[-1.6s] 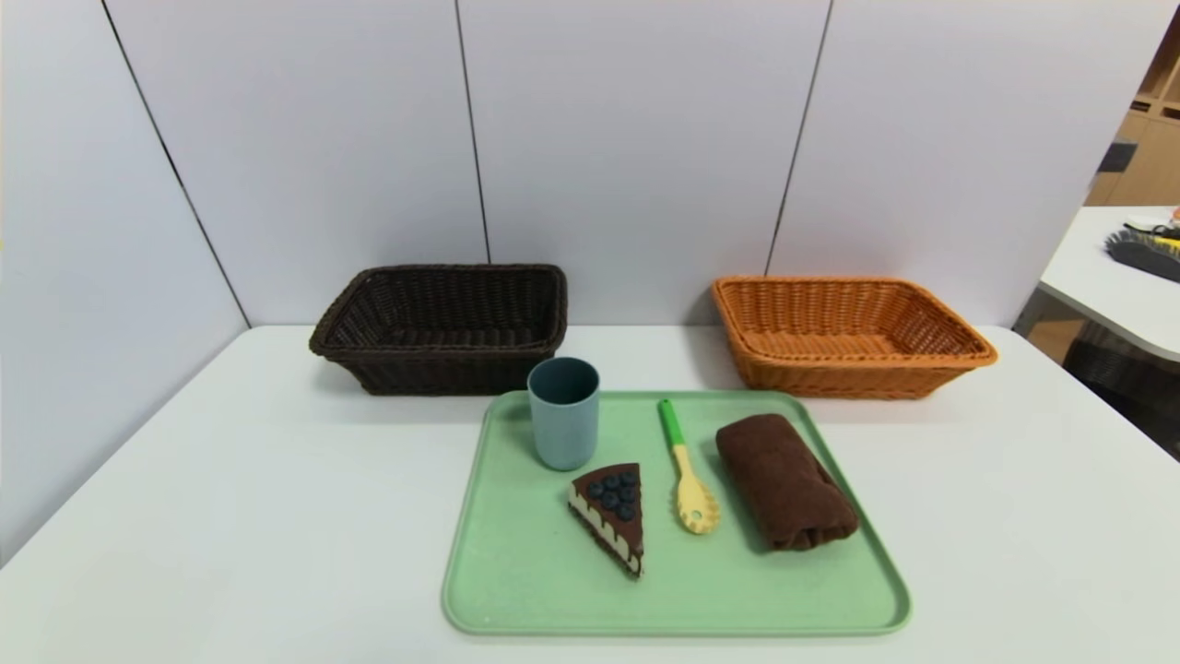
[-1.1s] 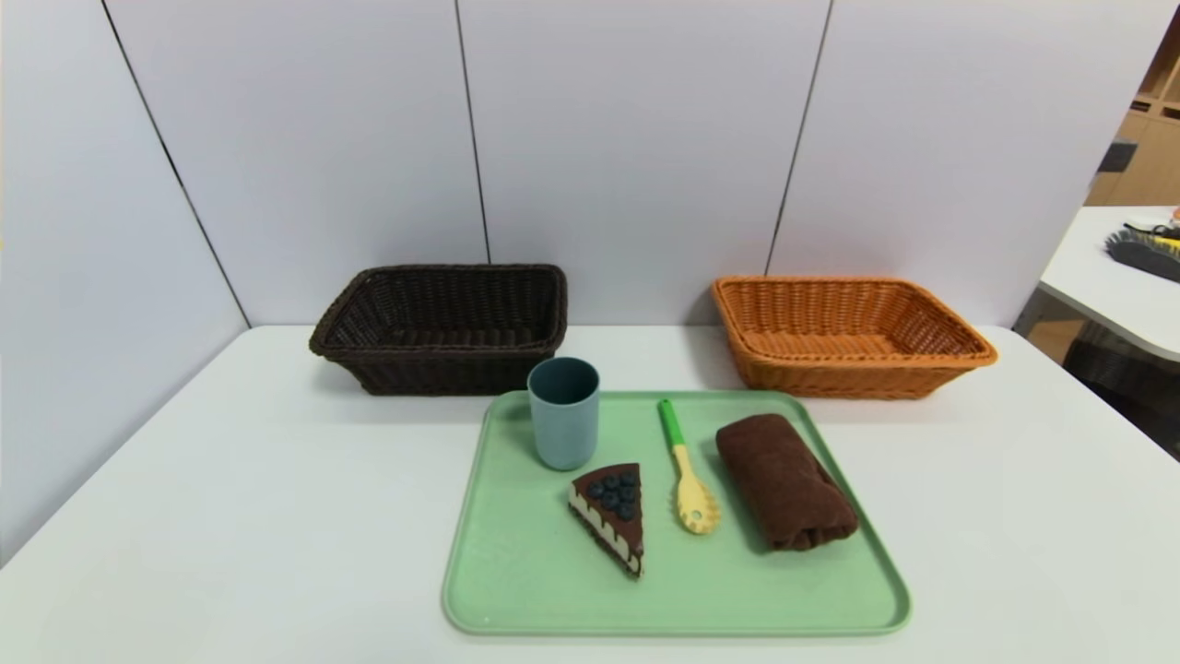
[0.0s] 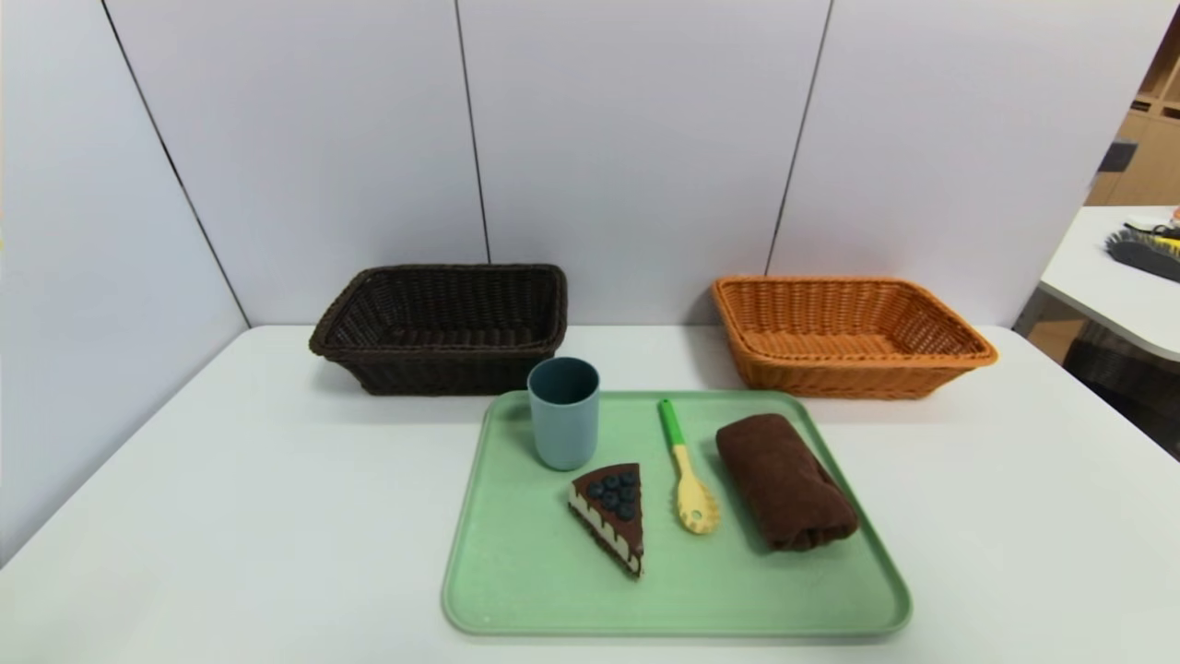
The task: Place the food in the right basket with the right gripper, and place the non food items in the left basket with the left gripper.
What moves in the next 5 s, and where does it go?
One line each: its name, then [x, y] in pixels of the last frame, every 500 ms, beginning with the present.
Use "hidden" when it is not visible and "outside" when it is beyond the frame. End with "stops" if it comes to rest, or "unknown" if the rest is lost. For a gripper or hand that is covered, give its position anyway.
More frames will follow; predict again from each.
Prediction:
rolled brown towel: [785, 481] [785, 481] [785, 481] [785, 481] [785, 481] [785, 481] [785, 481] [784, 480] [782, 476] [758, 396] [656, 263]
robot's left gripper: outside outside [191, 378] [233, 404] [241, 411] [235, 398] [236, 389] [236, 390] [236, 390] [234, 397] [225, 400]
robot's right gripper: outside outside [967, 350] [858, 429] [810, 453] [795, 473] [791, 475] [780, 474] [773, 469] [756, 391] [654, 200]

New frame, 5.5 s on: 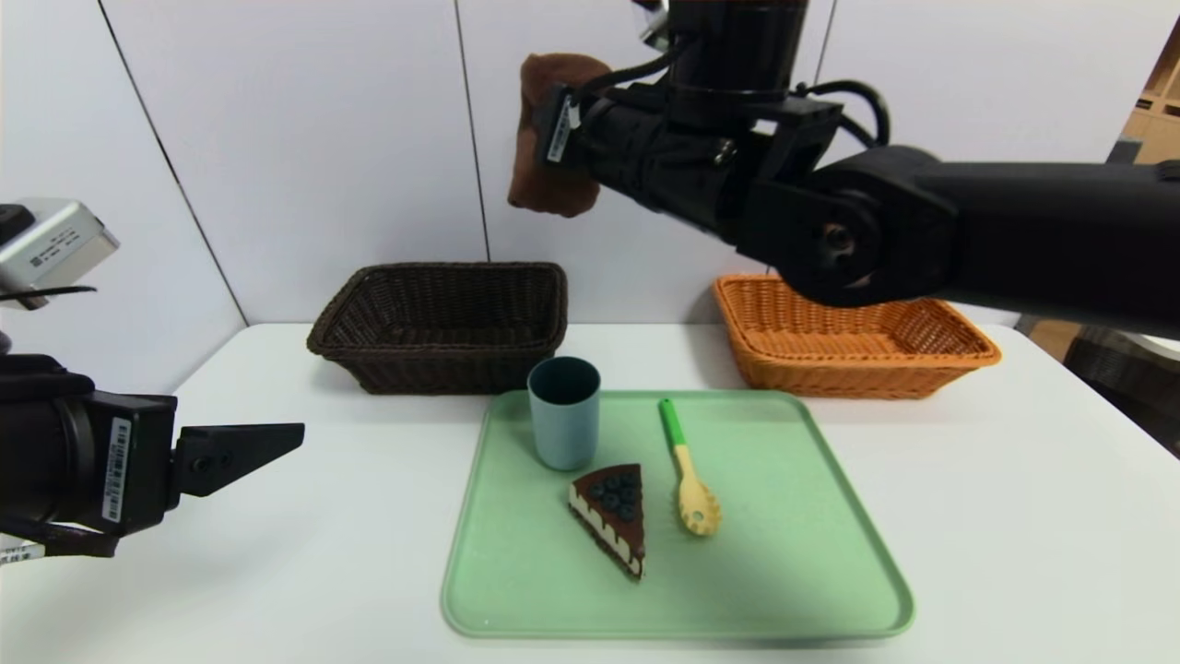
rolled brown towel: [557, 135] [518, 225] [519, 267] [522, 272] [494, 308] [465, 323] stops
robot's left gripper: [211, 415] [201, 443] [195, 452] [198, 457] [198, 457] [195, 453] [184, 451] [197, 449] [191, 453] [185, 452] [180, 451]
robot's right gripper: [562, 129] [519, 219] [518, 260] [527, 244] [519, 246] [523, 220] [602, 204] [734, 382] [696, 493] [668, 517] [649, 528]

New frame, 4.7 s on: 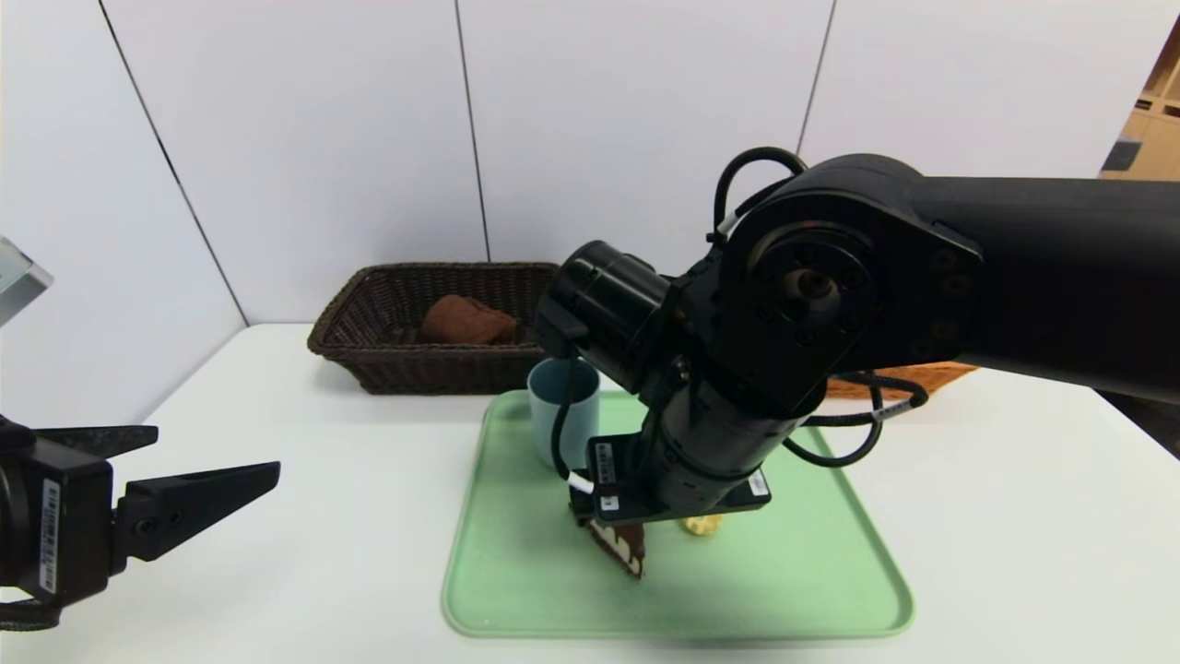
chocolate cake slice: [610, 513] [610, 513] [610, 513] [610, 513] [611, 513] [612, 511] [629, 480] [699, 377] [771, 281] [827, 263] [833, 284]
robot's right gripper: [655, 517] [640, 529] [621, 522] [620, 517] [615, 517] [617, 513] [614, 513] [658, 445] [790, 261] [846, 251] [844, 282]

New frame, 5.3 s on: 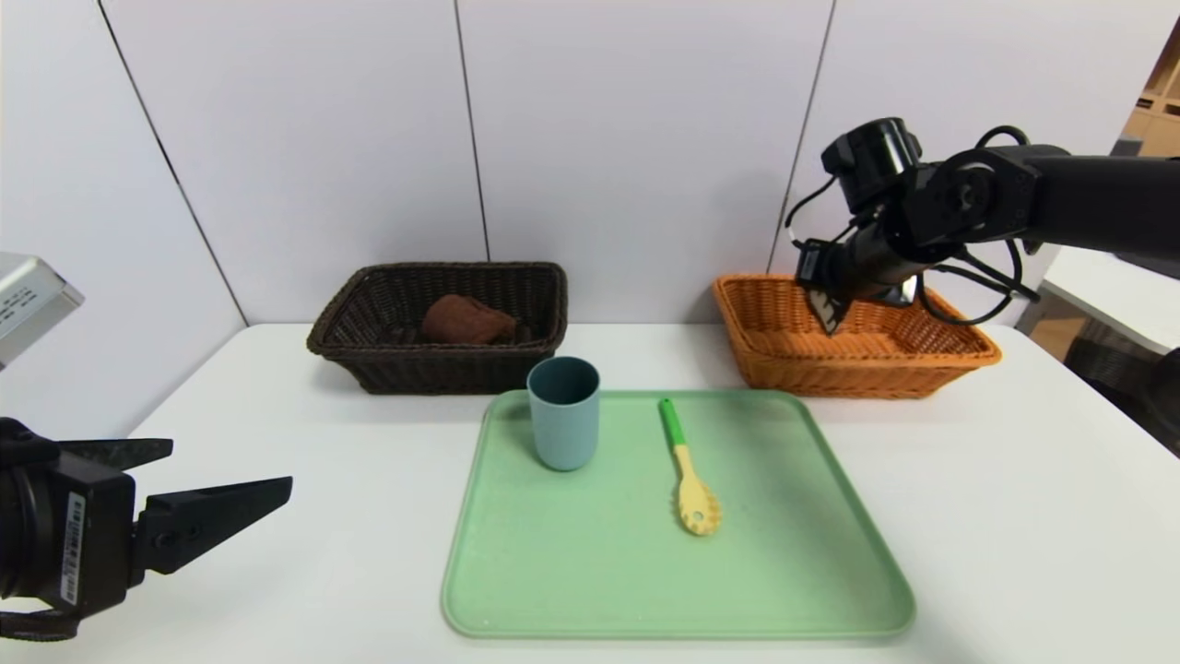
chocolate cake slice: [828, 297] [837, 310] [875, 339] stops
robot's left gripper: [199, 464] [196, 465] [193, 460] [227, 456] [276, 467] [433, 452] [519, 438] [540, 452] [547, 446] [551, 436] [555, 426]
robot's right gripper: [839, 293] [828, 295] [827, 291] [868, 223] [987, 184] [1153, 180] outside outside outside outside outside

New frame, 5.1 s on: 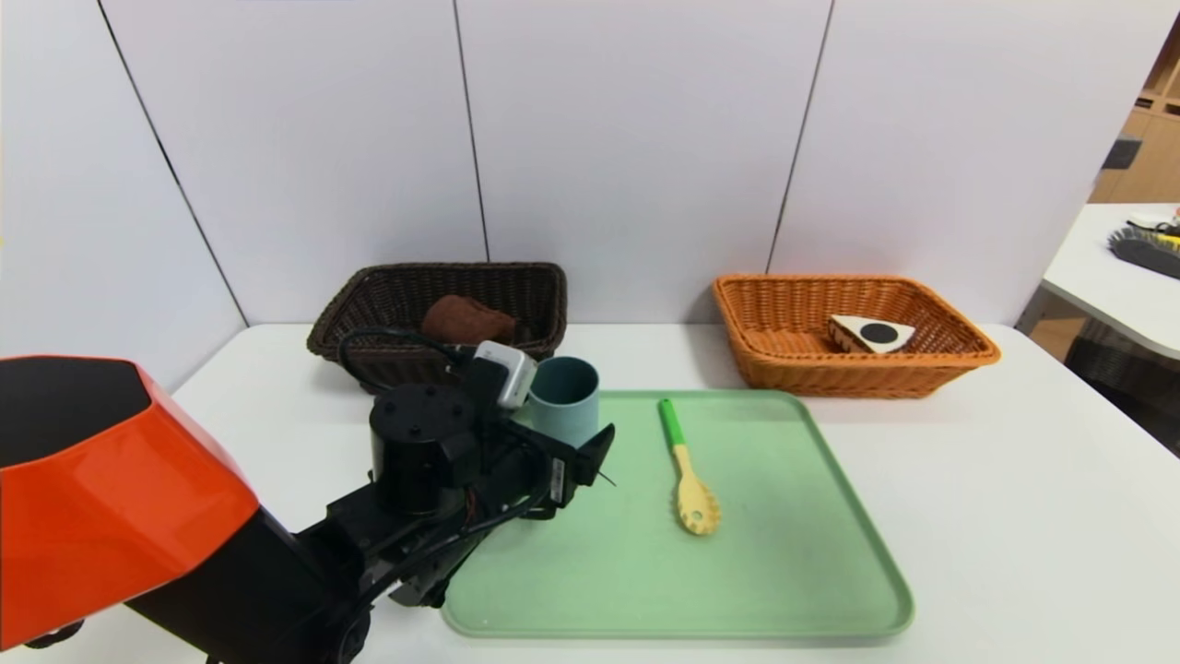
blue-grey cup: [564, 413] [564, 413] [564, 413] [564, 413] [572, 413] [573, 413] [568, 406] [546, 356] [501, 297] [453, 262] [408, 267]
robot's left gripper: [558, 421] [563, 418] [570, 415] [581, 406] [583, 408] [584, 407] [579, 402] [558, 357] [517, 276] [460, 250] [418, 249]

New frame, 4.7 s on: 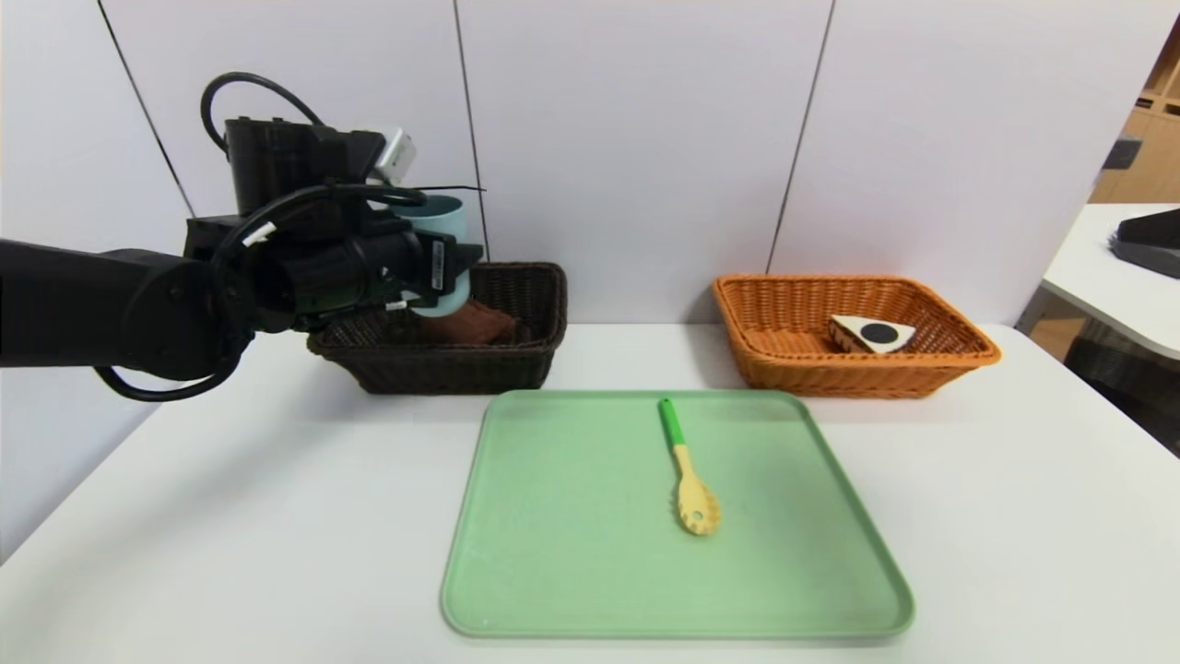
blue-grey cup: [433, 256] [387, 277] [385, 297] [389, 314] [390, 315] [391, 315] [391, 315] hidden hidden [391, 315] [391, 315]
robot's left gripper: [441, 246] [398, 266] [395, 289] [398, 288] [392, 253] [469, 188] [575, 262] [641, 348] [661, 378] [686, 410] [685, 438]

